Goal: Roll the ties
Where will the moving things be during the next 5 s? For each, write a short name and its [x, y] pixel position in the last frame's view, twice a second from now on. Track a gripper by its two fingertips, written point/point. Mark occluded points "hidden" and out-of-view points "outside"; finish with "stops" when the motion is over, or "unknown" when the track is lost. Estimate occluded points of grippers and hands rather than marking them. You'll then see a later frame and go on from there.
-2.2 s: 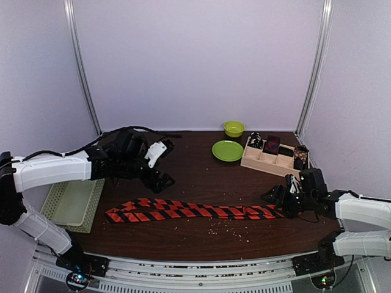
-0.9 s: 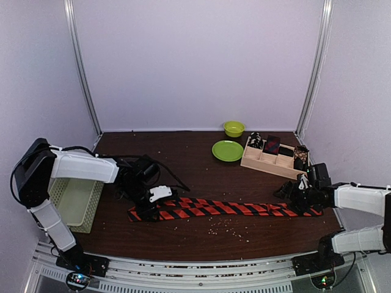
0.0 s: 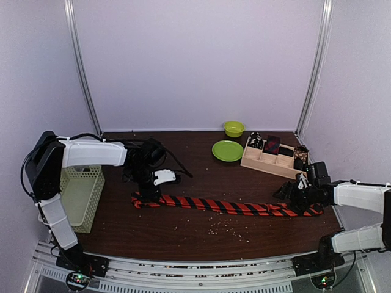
red and black striped tie: [230, 207] [232, 207] [234, 207] [234, 207] [241, 205] [252, 201] [252, 201] [252, 201] [257, 204] [263, 208] [263, 208]
robot's left gripper: [156, 191]/[158, 201] [148, 176]/[162, 193] [137, 170]/[157, 179] [141, 168]/[161, 175] [144, 170]/[164, 177] [151, 173]/[169, 182] [159, 165]/[175, 176] [158, 166]/[175, 176] [157, 172]/[173, 183] [158, 176]/[171, 193] [138, 154]/[157, 163]
robot's right gripper: [274, 194]/[286, 205] [275, 195]/[288, 206] [279, 192]/[293, 204] [265, 187]/[279, 200] [258, 194]/[273, 208] [279, 187]/[296, 198] [242, 170]/[260, 176] [223, 190]/[241, 197] [234, 200]/[251, 204] [245, 180]/[262, 183] [201, 174]/[211, 184]

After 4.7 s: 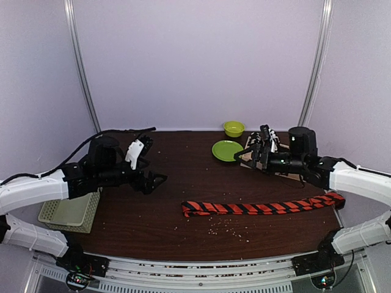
robot's left gripper: [150, 164]/[166, 178] [139, 154]/[158, 162] [141, 159]/[160, 167] [140, 162]/[159, 169] [139, 163]/[158, 170] [138, 163]/[157, 170] [137, 162]/[156, 170] [136, 164]/[156, 172] [136, 164]/[155, 172] [154, 175]/[168, 191] [203, 199]/[207, 218]
robot's right gripper: [234, 157]/[246, 164] [174, 182]/[184, 193] [164, 200]/[176, 211] [159, 200]/[169, 213] [145, 190]/[156, 202] [145, 200]/[157, 213] [137, 193]/[147, 208] [147, 201]/[157, 215] [143, 184]/[151, 200] [184, 176]/[192, 187] [227, 180]/[238, 186]

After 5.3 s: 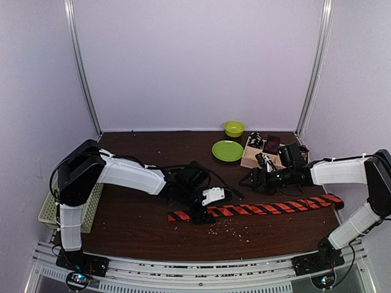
robot's left gripper: [213, 204]/[214, 222] [213, 212]/[213, 218] [212, 207]/[212, 221] [216, 207]/[216, 218] [216, 210]/[215, 218] [211, 214]/[210, 222] [191, 199]/[193, 222] [156, 184]/[170, 206] [158, 195]/[166, 217] [161, 202]/[169, 222] [163, 208]/[169, 227]
robot's right gripper: [239, 183]/[251, 189] [241, 188]/[252, 194] [240, 189]/[252, 195] [239, 187]/[250, 193] [238, 193]/[248, 198] [232, 206]/[243, 209] [233, 191]/[244, 193] [207, 195]/[217, 196] [182, 208]/[187, 209] [177, 209]/[182, 211] [181, 216]/[185, 217]

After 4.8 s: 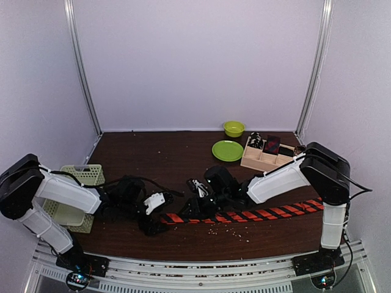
red and black striped tie: [258, 214] [259, 213] [261, 212] [262, 212] [267, 210] [272, 209] [272, 210] [272, 210] [273, 210] [278, 209] [278, 209]
robot's left gripper: [162, 210]/[168, 229] [164, 203]/[171, 223] [170, 212]/[174, 231] [173, 207]/[177, 227] [172, 206]/[177, 226] [182, 215]/[184, 234] [182, 215]/[184, 232] [184, 216]/[186, 229] [189, 215]/[191, 224] [207, 211]/[208, 218] [204, 213]/[206, 221]
robot's right gripper: [179, 215]/[183, 216] [189, 218]/[193, 220] [206, 220]/[210, 221] [200, 208]/[204, 210] [212, 213]/[215, 214] [220, 213]/[224, 215] [212, 212]/[215, 213] [208, 214]/[210, 215] [207, 214]/[209, 214] [204, 218]/[205, 218] [213, 207]/[217, 209]

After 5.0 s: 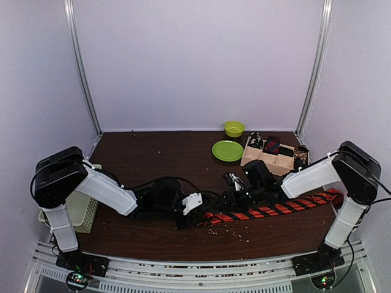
robot's left gripper: [204, 213]/[206, 221] [209, 210]/[210, 217] [208, 209]/[210, 219] [206, 208]/[210, 226] [206, 217]/[207, 226] [202, 219]/[203, 227] [199, 219]/[200, 228] [195, 216]/[197, 233] [200, 215]/[202, 227] [191, 214]/[193, 227] [183, 216]/[186, 230]
robot's right gripper: [213, 207]/[217, 209] [211, 207]/[217, 210] [214, 215]/[216, 215] [214, 214]/[215, 214] [212, 212]/[216, 214] [205, 213]/[209, 216] [202, 215]/[206, 218] [203, 219]/[203, 219] [201, 217]/[201, 217] stops

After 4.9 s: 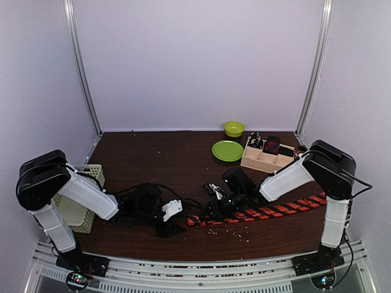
robot's left gripper: [182, 216]/[185, 230] [188, 217]/[190, 227] [202, 214]/[204, 223] [204, 214]/[205, 223] [203, 216]/[205, 224] [203, 216]/[205, 225] [201, 214]/[203, 228] [179, 189]/[191, 213] [185, 194]/[197, 216] [189, 203]/[198, 225] [197, 210]/[204, 228]
robot's right gripper: [200, 219]/[200, 219] [200, 219]/[200, 219] [200, 219]/[200, 219] [200, 219]/[201, 219] [204, 212]/[207, 214] [199, 214]/[203, 216] [202, 217]/[202, 217] [203, 217]/[203, 217] [204, 217]/[204, 217] [208, 217]/[208, 217] [209, 217]/[210, 217]

